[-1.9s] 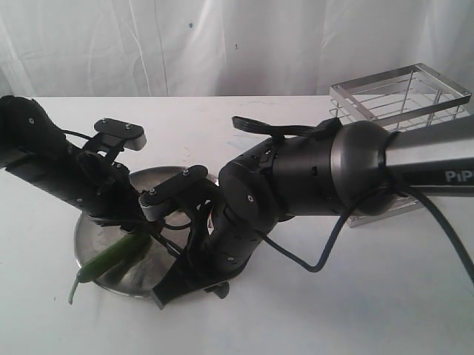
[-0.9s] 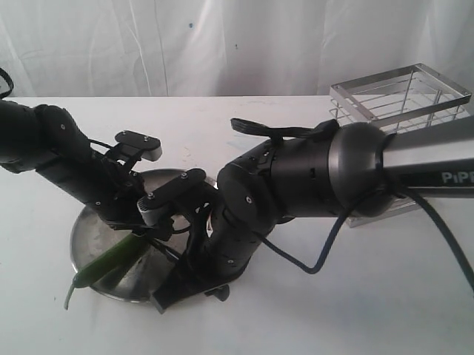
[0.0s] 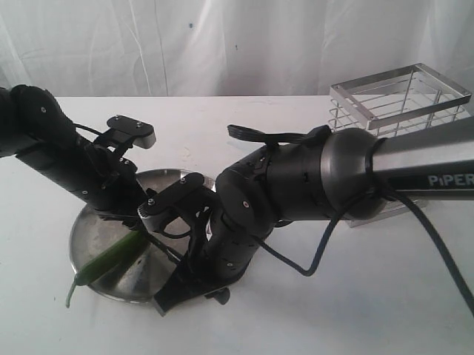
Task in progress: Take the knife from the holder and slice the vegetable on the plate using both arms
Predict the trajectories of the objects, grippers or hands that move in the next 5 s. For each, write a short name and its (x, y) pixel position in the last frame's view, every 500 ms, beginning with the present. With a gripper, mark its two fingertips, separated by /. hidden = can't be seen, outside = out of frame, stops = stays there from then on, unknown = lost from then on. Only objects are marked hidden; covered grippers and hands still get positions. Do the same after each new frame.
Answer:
green cucumber: (110, 259) (106, 255) (104, 252) (105, 254) (106, 253) (108, 254) (107, 253) (106, 252) (105, 253) (102, 253) (97, 253)
robot's left gripper: (137, 211)/(168, 220) (131, 215)/(163, 226) (129, 228)/(160, 239) (108, 236)/(140, 251) (94, 250)/(126, 267) (87, 248)/(121, 265) (83, 250)/(119, 263) (83, 249)/(118, 262) (82, 249)/(118, 262) (83, 248)/(118, 262) (87, 255)/(108, 263)
robot's right gripper: (195, 292)/(206, 283) (193, 293)/(204, 283) (194, 294)/(205, 285) (194, 294)/(205, 284) (199, 300)/(210, 290) (206, 307)/(217, 297) (214, 313)/(225, 302) (216, 301)/(226, 289) (221, 298)/(230, 286) (202, 287)/(211, 275) (208, 285)/(215, 273)

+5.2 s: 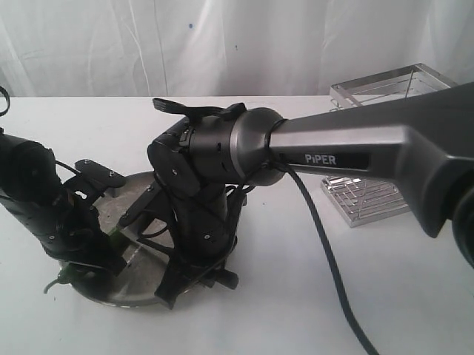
black knife: (178, 255) (171, 249) (169, 247) (176, 250) (177, 250) (178, 251) (178, 251) (177, 252) (176, 253) stops
green cucumber: (98, 253) (97, 252) (99, 255) (99, 260) (99, 262) (99, 265) (99, 266) (98, 267) (97, 268) (99, 271) (103, 277)
round steel plate: (145, 239) (145, 239) (147, 241) (150, 243) (150, 243) (150, 243) (150, 243) (149, 245) (147, 246) (150, 248) (154, 251)
robot's left gripper: (87, 255)/(108, 264) (87, 253)/(109, 261) (89, 256)/(110, 263) (90, 256)/(111, 263) (79, 247)/(123, 260) (75, 240)/(121, 253) (57, 233)/(107, 235) (67, 231)/(116, 231) (58, 223)/(107, 218) (68, 225)/(115, 218) (75, 228)/(120, 222)
robot's right gripper: (208, 285)/(215, 273) (199, 275)/(207, 263) (188, 277)/(196, 265) (216, 277)/(221, 264) (217, 277)/(223, 265) (217, 278)/(222, 265) (216, 279)/(222, 266) (214, 281)/(220, 268) stops

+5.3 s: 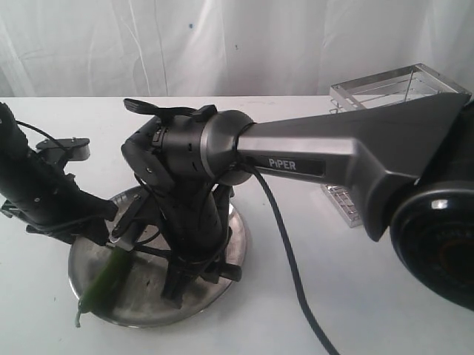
black knife: (173, 257) (174, 256) (175, 256) (173, 256) (172, 256) (171, 256) (171, 256) (172, 256) (186, 242) (178, 229) (172, 222)
robot's left gripper: (74, 238)/(110, 234) (101, 241)/(134, 234) (103, 238)/(134, 231) (103, 209)/(105, 209) (121, 217)/(123, 216) (138, 232)/(139, 232) (147, 250)/(149, 249) (134, 214)/(136, 213) (119, 202)/(121, 201) (122, 198)/(124, 197) (124, 195)/(126, 194)
robot's right gripper: (213, 281)/(218, 268) (214, 281)/(219, 268) (214, 281)/(219, 268) (211, 284)/(217, 271) (211, 284)/(216, 271) (209, 284)/(215, 271) (210, 285)/(216, 272) (208, 286)/(214, 273) (228, 266)/(233, 253) (198, 261)/(208, 253) (178, 259)/(190, 254)

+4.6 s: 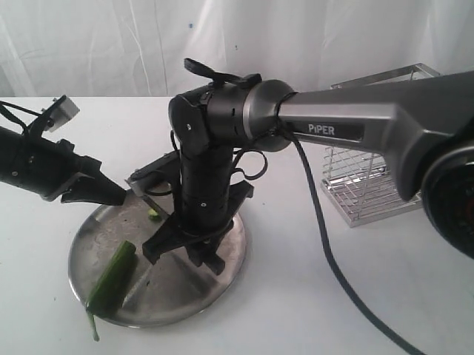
robot's left gripper: (122, 197)/(124, 196) (124, 195)/(126, 194) (116, 177)/(117, 176) (65, 119)/(67, 118) (51, 112)/(53, 111) (50, 112)/(52, 111) (50, 113)/(52, 112) (44, 109)/(46, 108) (44, 109)/(46, 108) (44, 108)/(46, 108) outside
robot's right gripper: (193, 265)/(203, 257) (177, 264)/(189, 259) (158, 254)/(189, 241) (140, 145)/(140, 145) (162, 99)/(162, 99) (243, 91)/(243, 91) (452, 214)/(452, 214) (460, 265)/(460, 265) (466, 268)/(466, 268) stops

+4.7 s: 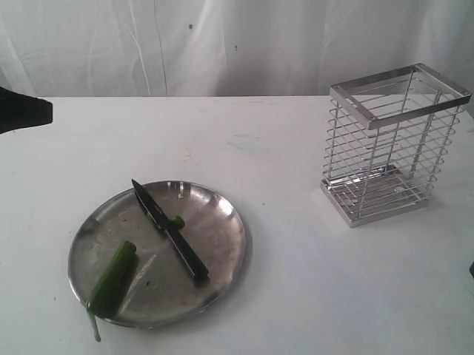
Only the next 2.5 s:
robot's left gripper: (43, 108)/(45, 107) outside outside outside stops

